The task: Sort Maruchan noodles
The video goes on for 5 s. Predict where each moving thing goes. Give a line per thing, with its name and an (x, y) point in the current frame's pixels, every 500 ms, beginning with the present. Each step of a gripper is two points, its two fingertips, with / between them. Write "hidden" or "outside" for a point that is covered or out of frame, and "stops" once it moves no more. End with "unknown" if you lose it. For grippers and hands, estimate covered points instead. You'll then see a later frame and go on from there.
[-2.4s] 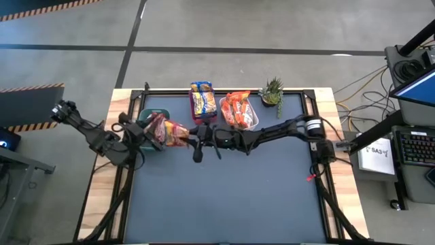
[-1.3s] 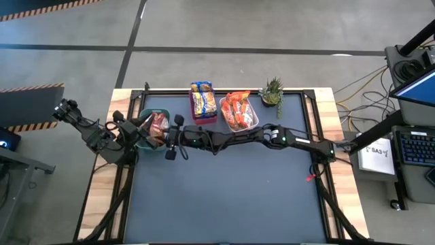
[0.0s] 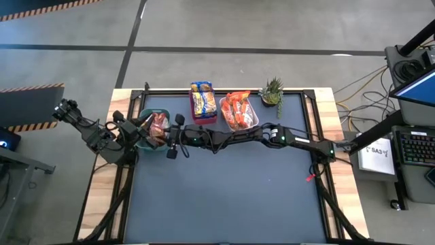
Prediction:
robot's left gripper: (153, 113)/(154, 114) (153, 113)/(154, 114) (153, 113)/(154, 114) (153, 113)/(154, 115) (156, 116)/(157, 117) (174, 132)/(175, 134) (180, 132)/(181, 134) (164, 139)/(165, 141) (153, 143)/(154, 149) (146, 140)/(148, 147) (156, 139)/(159, 146)
robot's right gripper: (157, 134)/(158, 129) (158, 134)/(159, 128) (159, 135)/(160, 130) (158, 136)/(159, 134) (190, 136)/(190, 136) (214, 139)/(214, 139) (229, 135)/(229, 135) stops

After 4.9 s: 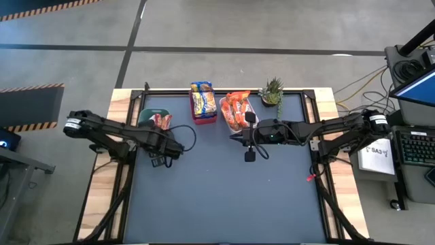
robot's left gripper: (152, 140)/(154, 146) (191, 142)/(192, 150) (192, 141)/(192, 147) (185, 139)/(185, 141) (182, 138)/(182, 140) (182, 140)/(183, 142) (182, 136)/(182, 138) (181, 140)/(181, 142) (182, 138)/(183, 140) (177, 122)/(178, 123) (167, 125)/(168, 127)
robot's right gripper: (230, 137)/(230, 137) (232, 140)/(232, 140) (242, 138)/(242, 138) (257, 131)/(257, 131) (271, 120)/(271, 120) (282, 119)/(282, 119) (278, 126)/(278, 126) (273, 135)/(273, 135) stops

